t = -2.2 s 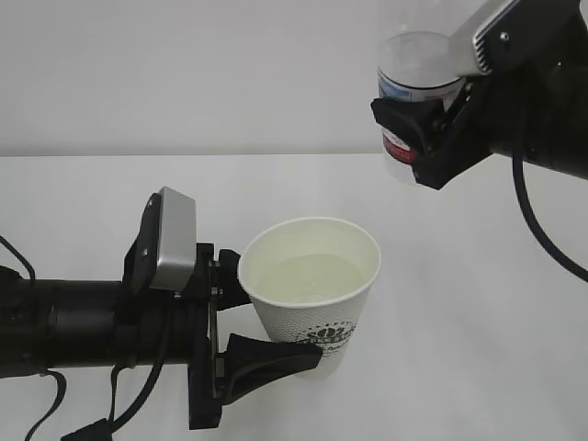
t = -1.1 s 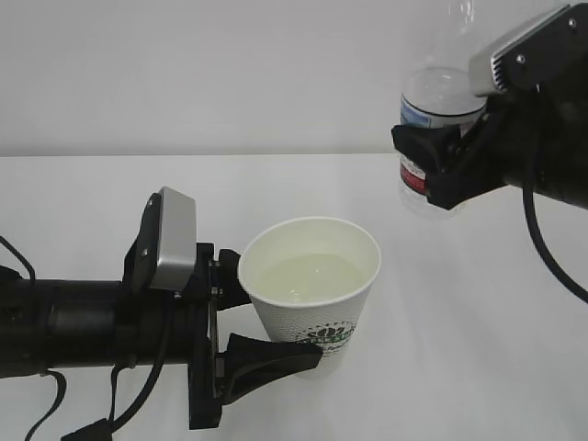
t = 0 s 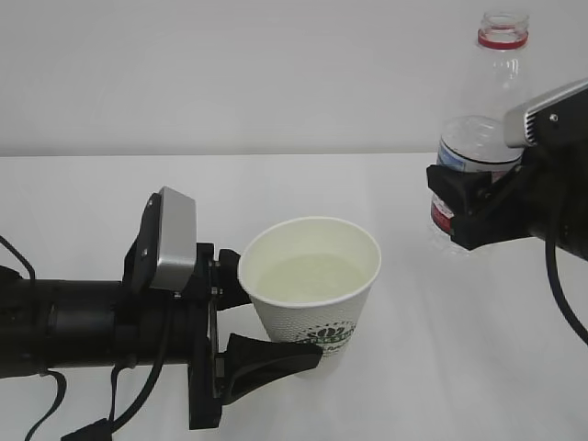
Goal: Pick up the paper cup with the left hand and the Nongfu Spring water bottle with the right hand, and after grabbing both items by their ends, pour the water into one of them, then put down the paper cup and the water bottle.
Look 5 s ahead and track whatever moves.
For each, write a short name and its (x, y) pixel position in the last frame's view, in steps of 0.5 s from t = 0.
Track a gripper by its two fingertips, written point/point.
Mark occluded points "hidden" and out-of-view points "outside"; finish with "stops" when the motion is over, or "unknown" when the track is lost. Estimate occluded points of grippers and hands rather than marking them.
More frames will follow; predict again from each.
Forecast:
white paper cup with green logo: (310, 292) (310, 292) (310, 292) (310, 292) (310, 292) (309, 288) (308, 284) stops
clear water bottle with red label: (481, 138) (508, 131) (549, 124) (573, 118) (561, 135) (538, 142) (514, 146) (494, 153) (494, 156) (494, 160) (493, 164)
robot's left gripper: (304, 291)/(318, 345) (304, 291)/(318, 345) (304, 291)/(318, 345) (304, 291)/(318, 345) (304, 291)/(318, 345) (304, 290)/(318, 344) (301, 281)/(318, 332) stops
robot's right gripper: (434, 179)/(479, 157) (455, 173)/(502, 152) (511, 159)/(561, 144) (533, 143)/(584, 133) (514, 164)/(563, 156) (492, 168)/(537, 161) (471, 163)/(513, 156) (461, 170)/(497, 165) (460, 179)/(496, 176) (454, 175)/(502, 170) (460, 178)/(510, 173)

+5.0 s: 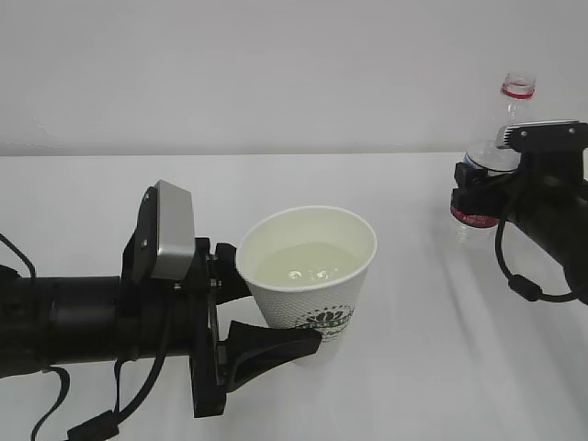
white paper cup with green logo: (307, 280) (307, 280) (307, 280) (307, 280) (305, 276) (296, 252) (277, 213) (254, 189) (215, 170) (169, 153) (113, 141)
robot's left gripper: (301, 281)/(317, 330) (301, 281)/(317, 330) (301, 281)/(317, 330) (301, 281)/(317, 330) (301, 281)/(317, 330) (291, 256)/(312, 298) (269, 219)/(296, 252) (249, 200)/(279, 226) (222, 187)/(254, 209) (165, 168)/(198, 184) (109, 157)/(145, 168)
robot's right gripper: (460, 178)/(510, 173) (481, 171)/(536, 166) (513, 173)/(573, 167) (543, 164)/outside (560, 167)/outside (559, 171)/outside stops

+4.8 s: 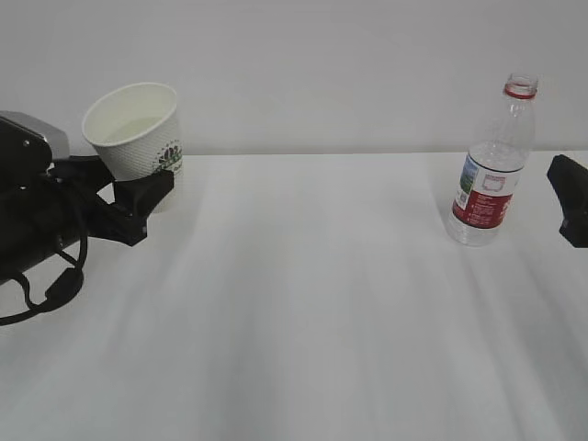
white paper cup with green logo: (137, 144) (78, 136) (36, 135) (21, 143) (28, 168) (43, 177) (54, 187) stops
robot's left gripper: (131, 161)/(166, 174) (72, 153)/(110, 161) (14, 150)/(53, 153) (7, 160)/(46, 160) (22, 193)/(59, 192) (37, 197)/(72, 197) (48, 209)/(82, 208) (49, 210)/(85, 209) (42, 236)/(90, 234) (20, 226)/(71, 225) (1, 190)/(54, 191)

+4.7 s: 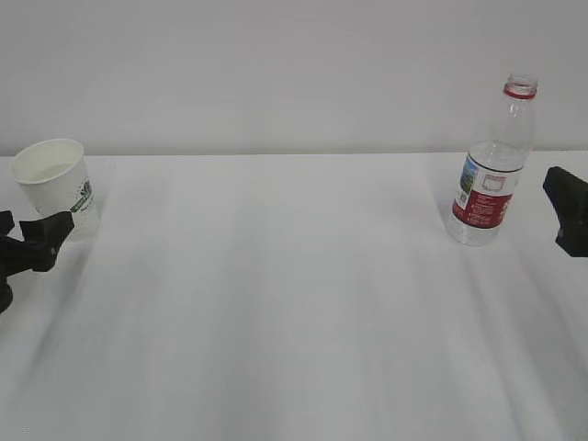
robot's left gripper: (13, 219)/(64, 218) outside/(45, 167) outside/(24, 120) outside outside stops
robot's right gripper: (553, 183)/outside (578, 149)/outside outside outside outside outside outside outside stops

